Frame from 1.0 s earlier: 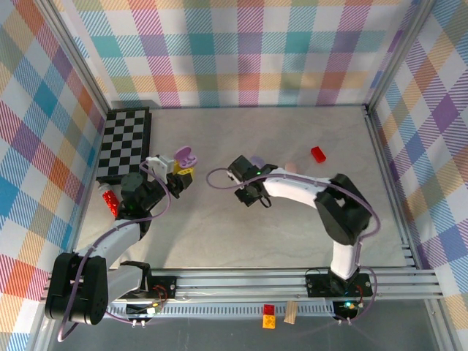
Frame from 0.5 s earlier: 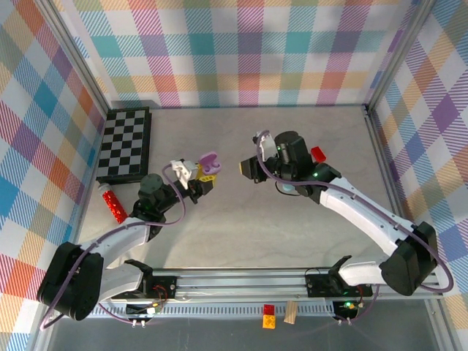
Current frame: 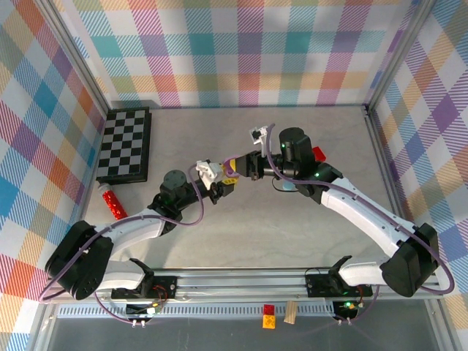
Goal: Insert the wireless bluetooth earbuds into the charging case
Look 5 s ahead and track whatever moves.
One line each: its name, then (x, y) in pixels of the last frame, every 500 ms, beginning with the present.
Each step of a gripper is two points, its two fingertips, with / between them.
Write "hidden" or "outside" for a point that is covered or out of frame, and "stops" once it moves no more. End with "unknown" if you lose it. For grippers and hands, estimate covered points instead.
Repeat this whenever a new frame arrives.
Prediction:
robot's right gripper: (231, 163)/(234, 162) (231, 163)/(234, 162) (232, 164)/(235, 163) (234, 165)/(238, 163) (233, 165)/(239, 163) (238, 163)/(245, 159) (233, 154)/(242, 150) (234, 164)/(244, 160) (248, 164)/(258, 166) (242, 160)/(245, 164) (241, 160)/(244, 164)

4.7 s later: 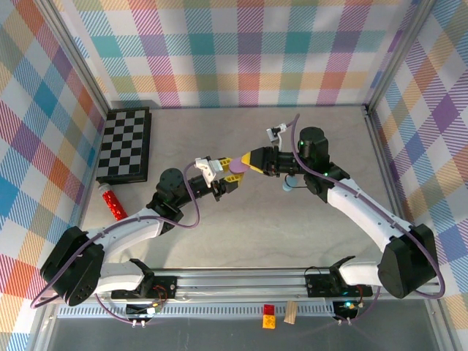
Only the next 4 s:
pink-purple earbud charging case: (238, 165) (238, 166) (244, 170) (254, 185) (261, 196) (266, 199) stops
robot's left gripper: (238, 164)/(243, 173) (238, 165)/(243, 174) (234, 162)/(245, 181) (226, 182)/(238, 206) (228, 185)/(240, 208) (223, 183)/(236, 207) (171, 169)/(196, 180) (155, 179)/(180, 182) (153, 169)/(177, 169)
robot's right gripper: (242, 160)/(244, 162) (239, 162)/(242, 166) (244, 164)/(245, 166) (255, 183)/(258, 185) (261, 194)/(264, 196) (265, 189)/(278, 194) (291, 166)/(317, 164) (306, 174)/(330, 173) (308, 169)/(332, 169)

